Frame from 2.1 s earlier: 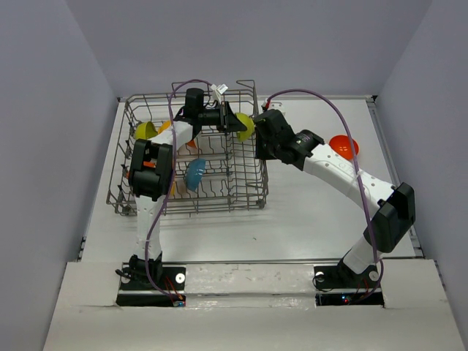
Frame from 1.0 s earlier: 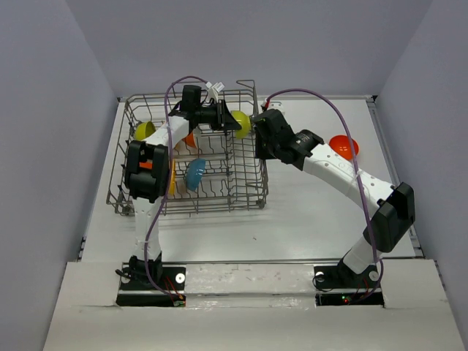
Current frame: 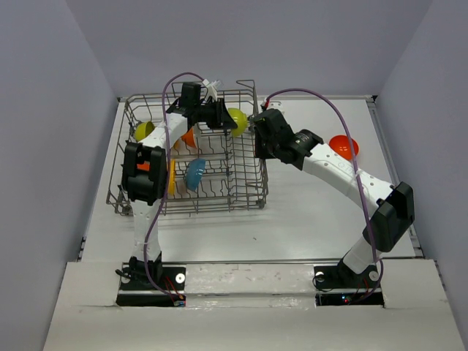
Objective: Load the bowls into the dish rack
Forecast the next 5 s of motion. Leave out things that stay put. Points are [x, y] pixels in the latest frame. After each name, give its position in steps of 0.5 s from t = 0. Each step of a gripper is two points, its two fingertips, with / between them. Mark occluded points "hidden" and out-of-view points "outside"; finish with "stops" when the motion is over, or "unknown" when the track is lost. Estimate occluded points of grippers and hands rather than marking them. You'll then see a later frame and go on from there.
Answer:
robot's left gripper: [234, 127]/[236, 126] [231, 126]/[234, 126] [224, 130]/[227, 130] [224, 131]/[227, 131] [228, 114]/[232, 114] [216, 100]/[223, 100] [210, 84]/[221, 83] [208, 75]/[223, 75] [207, 74]/[222, 74] [207, 74]/[222, 74] [212, 78]/[228, 79]
robot's right gripper: [256, 150]/[261, 150] [256, 150]/[260, 150] [255, 150]/[260, 149] [255, 150]/[260, 149] [254, 150]/[265, 149] [256, 132]/[276, 132] [335, 109]/[355, 120] [350, 146]/[364, 159] [351, 154]/[361, 165] [353, 151]/[357, 156] [354, 151]/[354, 151]

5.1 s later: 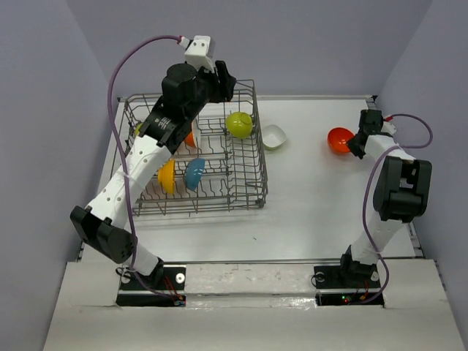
red-orange bowl: [341, 140] [318, 113] [316, 97] [308, 122] [311, 130] [313, 132] [315, 133] [316, 130] [314, 126] [312, 123] [310, 124]
robot's left gripper: [219, 77]/[235, 79] [291, 103]/[307, 116] [294, 133]/[304, 150] [288, 143]/[294, 159] [296, 140]/[301, 157] [303, 144]/[304, 160] [307, 140]/[307, 155] [308, 136]/[308, 151] [317, 133]/[318, 150] [320, 144]/[319, 159] [318, 146]/[318, 148]
robot's right gripper: [353, 151]/[353, 151] [332, 116]/[332, 116] [330, 105]/[330, 105] [326, 136]/[326, 136] [331, 134]/[331, 134] [332, 133]/[332, 133] [337, 135]/[337, 135] [336, 131]/[336, 131] [332, 125]/[332, 125] stops

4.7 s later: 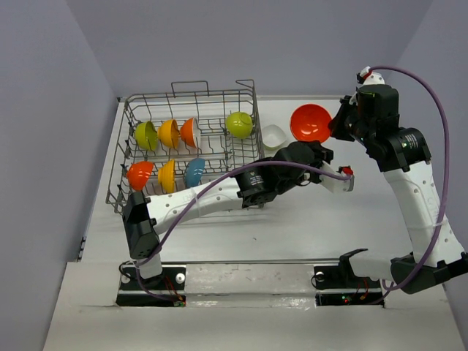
red-orange bowl: [311, 124] [310, 124] [310, 123] [311, 122] [310, 122] [307, 123] [305, 122] [301, 125] [288, 116] [256, 93] [239, 93]
robot's left gripper: [319, 145]/[318, 155] [317, 147]/[317, 147] [316, 144]/[316, 147] [316, 142]/[316, 146] [315, 144]/[315, 144] [314, 145]/[314, 145] [312, 144]/[312, 144] [311, 143]/[311, 143] [299, 142]/[299, 142] [264, 107]/[264, 107] [230, 95]/[230, 95]
robot's right gripper: [331, 124]/[331, 124] [329, 124]/[329, 124] [329, 123]/[329, 123] [329, 122]/[329, 122] [331, 122]/[331, 122] [328, 119]/[332, 119] [326, 116]/[339, 119] [329, 111]/[343, 114] [334, 99]/[349, 103] [331, 107]/[345, 111] [290, 116]/[300, 118]

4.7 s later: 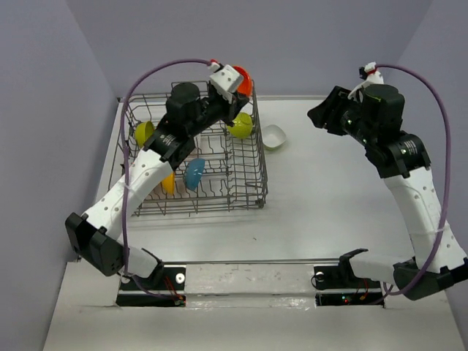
red-orange bowl: [238, 83] [239, 99] [239, 116] [239, 118] [238, 118] [239, 121] [243, 127] [243, 130] [243, 135] stops
robot's left gripper: [249, 98]/[249, 98] [232, 112]/[232, 112] [233, 115]/[233, 115] [234, 115]/[234, 115] [233, 113]/[233, 113] [236, 116]/[236, 116] [241, 120]/[241, 120] [240, 126]/[240, 126] [240, 128]/[240, 128] [242, 129]/[242, 129] [245, 129]/[245, 129]
robot's right gripper: [308, 112]/[319, 115] [266, 126]/[277, 126] [253, 138]/[265, 137] [258, 152]/[270, 151] [259, 158]/[269, 157] [258, 157]/[262, 157] stops

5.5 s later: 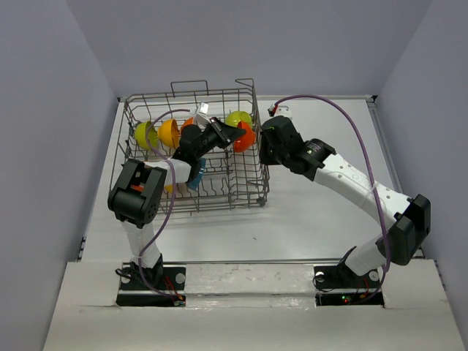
robot's left gripper: [245, 130]/[245, 130] [246, 132]/[246, 132] [246, 134]/[246, 134] [245, 135]/[245, 135] [244, 137]/[244, 137] [243, 137]/[243, 137] [242, 137]/[242, 137] [239, 137]/[239, 137] [236, 137]/[236, 137] [233, 137]/[234, 137] [226, 138]/[229, 138]

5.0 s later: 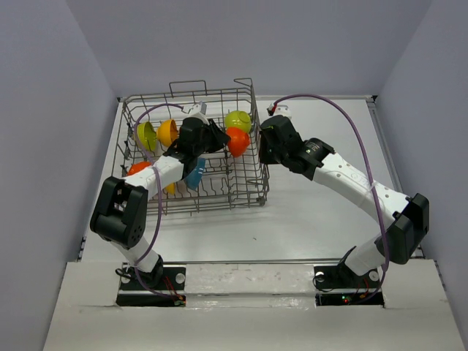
white square bowl: hidden hidden hidden hidden [273, 137] [273, 137] [273, 137] [273, 137] [273, 137] [275, 136] [284, 113]
robot's left gripper: [226, 138]/[229, 137] [225, 142]/[227, 141] [228, 136]/[232, 135] [229, 130]/[233, 129] [225, 127]/[229, 126] [223, 122]/[228, 122] [222, 124]/[228, 123] [223, 124]/[228, 124] [223, 124]/[228, 124] [224, 125]/[230, 125] [231, 115]/[239, 117]
robot's right gripper: [258, 155]/[260, 155] [258, 154]/[260, 154] [258, 154]/[262, 154] [251, 140]/[265, 140] [282, 113]/[300, 117] [292, 120]/[302, 124] [282, 120]/[292, 124] [283, 134]/[292, 137] [282, 139]/[291, 142] [286, 140]/[286, 140] [301, 117]/[301, 117]

